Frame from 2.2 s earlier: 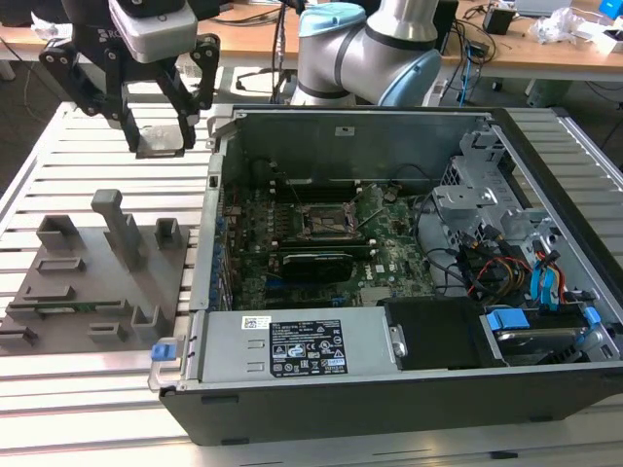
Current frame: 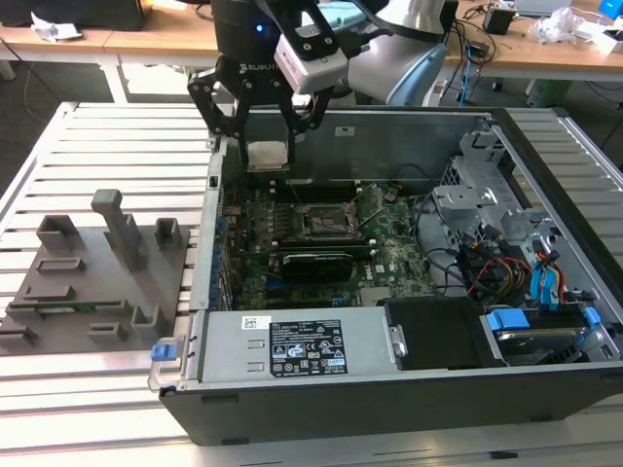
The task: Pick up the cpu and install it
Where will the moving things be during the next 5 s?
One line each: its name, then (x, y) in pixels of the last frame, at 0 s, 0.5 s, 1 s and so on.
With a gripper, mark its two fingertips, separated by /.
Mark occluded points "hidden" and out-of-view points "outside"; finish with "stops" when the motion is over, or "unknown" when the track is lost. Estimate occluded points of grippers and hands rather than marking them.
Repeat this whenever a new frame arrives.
silver square CPU: (268, 156) (280, 157) (291, 158) (300, 160) (306, 161) (311, 162) (315, 163) (320, 164) (323, 165) stops
gripper: (288, 181)/(250, 184) (302, 181)/(265, 184) (309, 181)/(274, 184) (318, 183)/(283, 185) (323, 184)/(289, 187) (332, 187)/(298, 190) (335, 187)/(302, 190) stops

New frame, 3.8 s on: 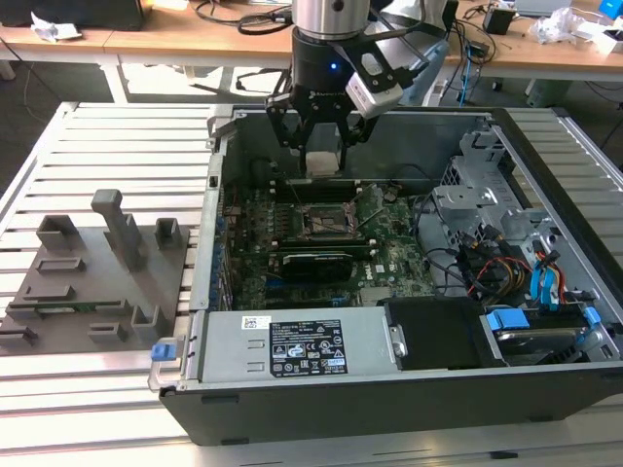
silver square CPU: (322, 164) (324, 166) (325, 168) (325, 171) (325, 175) (325, 178) (327, 182) (332, 188) stops
gripper: (335, 182)/(304, 184) (336, 183)/(305, 185) (336, 185)/(306, 187) (337, 187)/(307, 190) (336, 190)/(307, 192) (336, 193)/(307, 195) (337, 197)/(308, 199) (343, 202)/(314, 204) stops

